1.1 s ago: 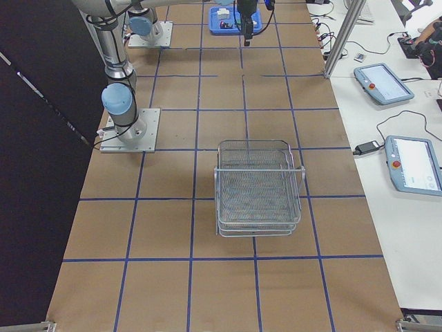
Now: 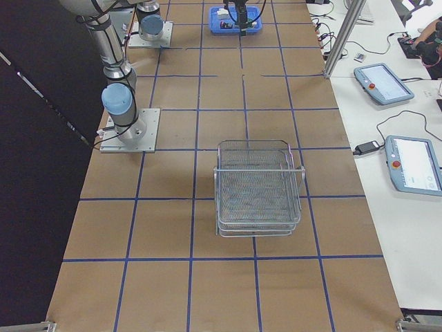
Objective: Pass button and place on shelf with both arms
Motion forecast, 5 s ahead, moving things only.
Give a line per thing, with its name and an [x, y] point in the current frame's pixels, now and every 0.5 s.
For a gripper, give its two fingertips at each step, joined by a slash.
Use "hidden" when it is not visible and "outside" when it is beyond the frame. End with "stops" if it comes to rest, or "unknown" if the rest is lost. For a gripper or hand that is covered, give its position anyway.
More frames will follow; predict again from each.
left gripper: [225, 8]/[229, 8] [223, 18]/[228, 18] [222, 26]/[227, 26] [222, 26]/[227, 26] outside outside outside outside outside outside outside
right gripper: [243, 36]/[242, 32] [243, 36]/[242, 32] [243, 36]/[242, 32] [243, 37]/[242, 33] [245, 42]/[244, 37] [248, 49]/[247, 45] [251, 57]/[251, 52] [251, 76]/[248, 72] [249, 85]/[244, 81] [241, 66]/[236, 63] [233, 47]/[227, 46]

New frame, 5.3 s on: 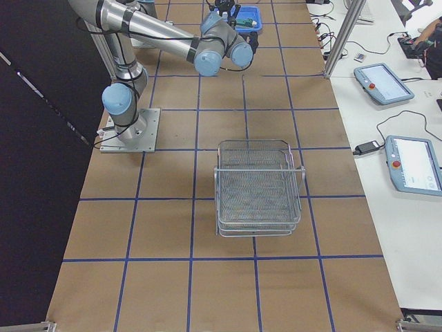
red-capped push button: hidden hidden hidden hidden hidden hidden [239, 99] [244, 128] [249, 156] [253, 174] [256, 179]
right gripper: [228, 37]/[222, 35] [228, 34]/[222, 32] [228, 31]/[222, 29] [229, 38]/[224, 37] [229, 51]/[225, 49] [233, 71]/[230, 69] [240, 100]/[239, 96] [246, 121]/[247, 117] [252, 143]/[254, 138] [253, 137]/[255, 132] [249, 94]/[249, 89]

